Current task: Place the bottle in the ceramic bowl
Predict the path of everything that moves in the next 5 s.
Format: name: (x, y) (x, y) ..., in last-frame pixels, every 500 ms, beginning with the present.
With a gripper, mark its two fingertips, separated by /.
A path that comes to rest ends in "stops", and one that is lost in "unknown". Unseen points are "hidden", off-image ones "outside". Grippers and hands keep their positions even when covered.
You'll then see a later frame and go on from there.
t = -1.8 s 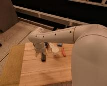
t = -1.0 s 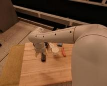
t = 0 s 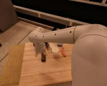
robot's right gripper: (38, 57)/(48, 56) (38, 57)/(48, 56) (38, 49)/(48, 47) (40, 42)/(49, 39) (46, 40)/(54, 37) (46, 40)/(54, 37) (50, 40)/(58, 37) (50, 39)/(58, 37) (52, 43)/(59, 41) (52, 44)/(60, 42) (52, 44)/(59, 42)

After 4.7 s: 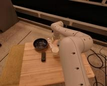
clear plastic bottle: (51, 45) (51, 45) (51, 45) (51, 45) (51, 45) (51, 44) (52, 42) (53, 38) (51, 35) (50, 35) (45, 35)
robot's right gripper: (52, 44)/(59, 42) (51, 43)/(58, 41) (50, 44)/(57, 42) (50, 45)/(56, 43) (49, 46)/(56, 43) (51, 47)/(56, 45) (53, 47)/(55, 46) (54, 40)/(55, 40) (53, 38)/(53, 38) (53, 38)/(53, 38) (47, 38)/(48, 38)

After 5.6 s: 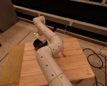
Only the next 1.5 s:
clear plastic bottle: (40, 38) (40, 41) stops
robot's right gripper: (42, 40)/(43, 40) (41, 44)/(44, 41) stops

